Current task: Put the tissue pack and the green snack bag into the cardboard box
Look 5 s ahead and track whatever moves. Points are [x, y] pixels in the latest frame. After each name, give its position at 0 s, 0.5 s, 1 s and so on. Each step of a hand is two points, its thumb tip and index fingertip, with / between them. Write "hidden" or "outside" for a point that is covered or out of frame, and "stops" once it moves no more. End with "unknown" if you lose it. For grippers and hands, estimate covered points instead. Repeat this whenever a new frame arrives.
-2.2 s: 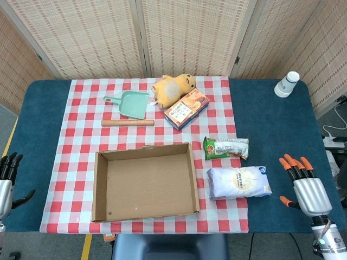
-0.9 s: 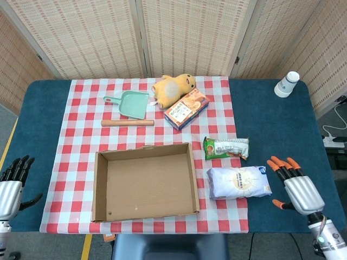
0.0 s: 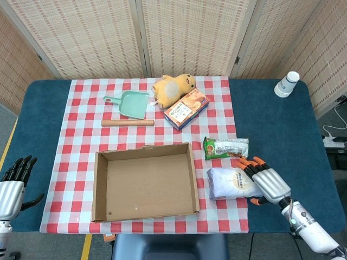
white tissue pack: [239, 183] [239, 183] [240, 184] [242, 180] [224, 169] [178, 167] [147, 174] [142, 176] [147, 179] stops
right robot hand: [251, 200]/[236, 163] [246, 200]/[231, 166] [244, 198]/[234, 171] [247, 193]/[237, 167] [232, 184]/[220, 155] [190, 181]/[173, 153] [159, 186]/[141, 161] [151, 186]/[132, 157] [167, 178]/[146, 142] [203, 162]/[185, 123] [243, 159]/[230, 121]

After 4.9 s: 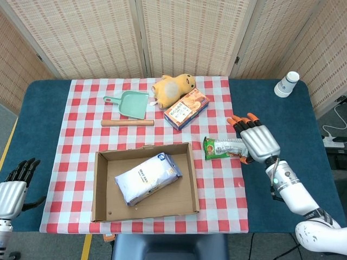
green snack bag: [226, 148] [226, 148] [226, 148] [226, 148] [226, 148] [226, 148] [227, 148] [228, 148] [227, 145] [212, 140] [191, 147]
right robot hand: [241, 159]/[227, 120] [252, 161]/[241, 127] [248, 162]/[237, 133] [242, 160]/[233, 133] [237, 158]/[228, 133] [235, 157]/[227, 135] [234, 156]/[228, 137] [234, 156]/[230, 140] [234, 152]/[231, 137] [222, 147]/[217, 130] [204, 152]/[196, 136]

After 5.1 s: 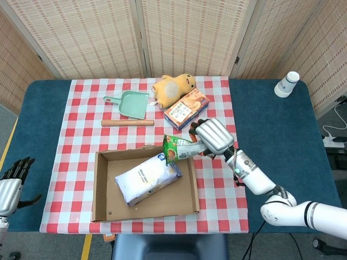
green snack bag: [187, 148] [173, 161] [161, 177] [157, 187] [156, 192] [161, 191] [165, 188] stops
right robot hand: [201, 153]/[192, 138] [188, 163]/[177, 148] [178, 177]/[166, 162] [175, 185]/[164, 173] [174, 190]/[162, 178] [173, 190]/[156, 171] [174, 180]/[150, 150] [201, 162]/[184, 128] [258, 145]/[254, 112] [282, 153]/[283, 119] [297, 174]/[302, 140]

